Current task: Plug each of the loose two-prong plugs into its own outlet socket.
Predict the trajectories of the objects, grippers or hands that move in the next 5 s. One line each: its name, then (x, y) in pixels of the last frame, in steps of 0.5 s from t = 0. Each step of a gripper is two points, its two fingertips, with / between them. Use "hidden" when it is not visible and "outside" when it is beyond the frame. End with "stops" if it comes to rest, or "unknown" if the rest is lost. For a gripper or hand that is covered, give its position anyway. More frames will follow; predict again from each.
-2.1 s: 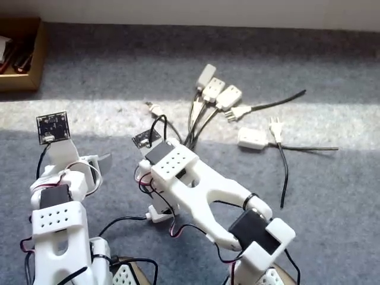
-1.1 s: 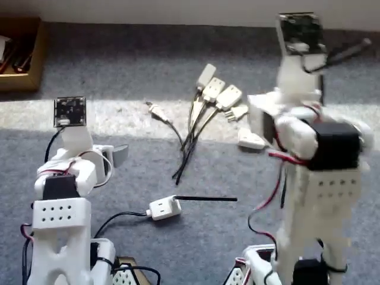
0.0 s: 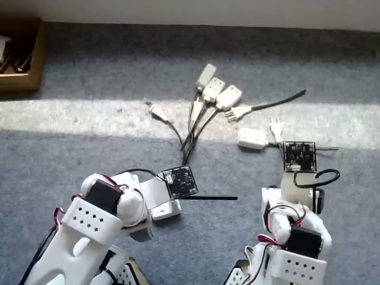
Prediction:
white plug with straight black cord: (175, 201) (175, 201) (172, 199) (162, 189) (125, 153) hidden hidden hidden hidden hidden hidden
left gripper: (134, 201)/(148, 239) (153, 197)/(161, 236) (155, 197)/(162, 226) (148, 190)/(155, 210) (71, 149)/(88, 158) (12, 134)/(31, 129) outside outside (0, 156)/(8, 132) (69, 145)/(78, 140) (155, 131)/(165, 150)
right gripper: (272, 188)/(319, 192) (275, 185)/(324, 192) (273, 188)/(321, 197) (271, 190)/(318, 200) (271, 190)/(318, 200) (271, 190)/(318, 200) (271, 190)/(318, 200) (271, 190)/(318, 200) (271, 190)/(318, 200) (277, 190)/(323, 204) (284, 190)/(330, 208)

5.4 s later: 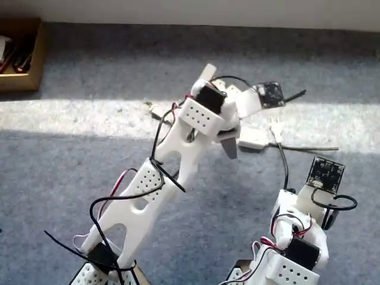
white socket with black cord: (254, 139) (254, 139) (254, 139) (254, 139) (254, 139) (239, 140) (195, 121) (156, 144) (117, 168) (124, 206) (164, 210)
white plug with black cord: (277, 131) (277, 131) (277, 131) (277, 131) (277, 131) (268, 126) (251, 110) (216, 85) (182, 59) (169, 49) (169, 49)
left gripper: (224, 121)/(234, 158) (243, 121)/(249, 156) (247, 128)/(251, 168) (252, 127)/(259, 164) (249, 128)/(265, 157) (242, 130)/(247, 150) (205, 113)/(216, 132) (166, 135)/(178, 158) (127, 158)/(140, 183) (137, 199)/(144, 223) (168, 201)/(173, 223)
right gripper: (290, 191)/(335, 211) (289, 190)/(334, 211) (330, 232)/(372, 264) (326, 233)/(368, 265) (325, 233)/(368, 265) (321, 228)/(362, 258) (316, 224)/(359, 251) (310, 222)/(355, 245) (304, 219)/(350, 239) (302, 219)/(349, 236) (302, 219)/(349, 236)

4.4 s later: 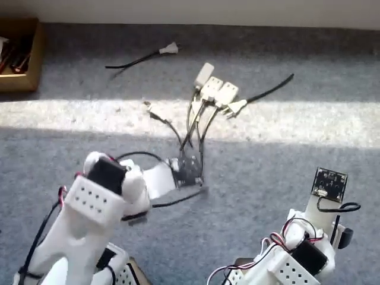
white socket with black cord: (116, 205) (156, 209) (169, 212) stops
left gripper: (131, 198)/(138, 223) (162, 200)/(167, 223) (172, 202)/(176, 223) (173, 201)/(177, 227) (123, 157)/(147, 167) (82, 153)/(107, 150) (74, 166)/(92, 162) (74, 171)/(88, 167) stops
right gripper: (302, 219)/(349, 236) (302, 219)/(349, 236) (302, 219)/(349, 236) (302, 219)/(349, 236) (295, 205)/(346, 215) (272, 159)/(312, 155) (253, 124)/(284, 115) (238, 112)/(266, 104) (211, 134)/(238, 123) (181, 166)/(204, 149) (173, 172)/(194, 154)

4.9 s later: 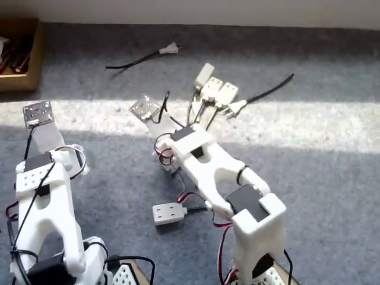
white socket with black cord: (205, 77) (203, 76) (202, 76) (200, 75) (197, 74) (189, 75) (183, 76) (183, 76) (183, 76) (183, 76) (177, 78)
white plug with black cord: (157, 112) (157, 112) (157, 112) (157, 112) (157, 112) hidden hidden (163, 106) (162, 105) (161, 103) (166, 104)
left gripper: (75, 171)/(89, 167) (77, 170)/(92, 166) (78, 169)/(95, 165) (77, 168)/(94, 163) (71, 166)/(88, 159) (72, 161)/(90, 155) (76, 158)/(95, 153) (68, 159)/(86, 154) (68, 162)/(84, 157) stops
right gripper: (173, 174)/(195, 156) (169, 162)/(192, 145) (165, 150)/(189, 135) (161, 141)/(186, 127) (157, 138)/(180, 125) (150, 141)/(172, 128) (146, 143)/(166, 131) (162, 133)/(176, 125) (167, 133)/(178, 127) (167, 134)/(178, 129) (175, 134)/(185, 130)

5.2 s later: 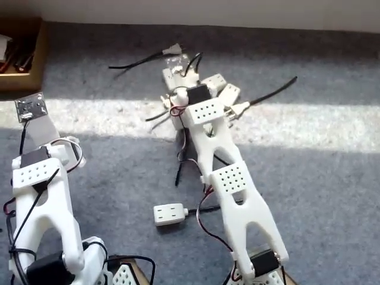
white socket with black cord: (172, 80) (208, 101) (244, 122) (280, 142) (298, 145) (299, 143) (298, 142) (302, 125) (311, 107) hidden (309, 111)
white socket with black cord: (213, 84) (219, 79) (225, 74) (230, 68) stops
white plug with black cord: (170, 105) hidden hidden hidden hidden (334, 163) (334, 163) (334, 162) (333, 161) (330, 161) (326, 162)
left gripper: (69, 164)/(85, 158) (72, 164)/(89, 159) (76, 165)/(92, 160) (80, 165)/(96, 161) (81, 165)/(98, 161) (82, 166)/(98, 162) (81, 165)/(98, 162) (82, 166)/(98, 162) (83, 167)/(99, 163) (84, 167)/(100, 163) (87, 167)/(103, 164)
right gripper: (180, 134)/(190, 130) (229, 144)/(239, 142) (278, 155)/(289, 153) (327, 165)/(338, 164) (329, 170)/(342, 171) (288, 153)/(309, 149) (284, 162)/(310, 151) (293, 139)/(318, 133) (308, 128)/(331, 122) (313, 148)/(337, 136) (315, 156)/(343, 151)

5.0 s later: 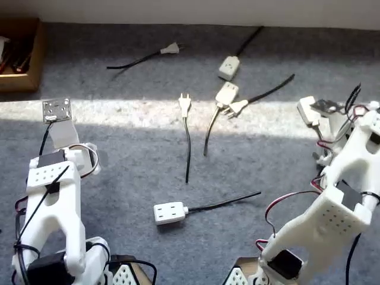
white socket with black cord: (309, 111) (309, 111) (308, 111) (307, 109) (304, 104) (302, 100) stops
white plug with black cord: (326, 162) (326, 162) (326, 162) (326, 161) (325, 160) (322, 164) (319, 168) (317, 170) (316, 173) (315, 175) hidden
right gripper: (315, 156)/(343, 151) (315, 155)/(340, 156) (315, 155)/(336, 161) (316, 157)/(333, 160) (316, 161)/(330, 158) (310, 166)/(325, 165) (307, 168)/(322, 174) (306, 171)/(320, 177) (304, 174)/(318, 181) (303, 176)/(316, 183) (307, 164)/(321, 166)

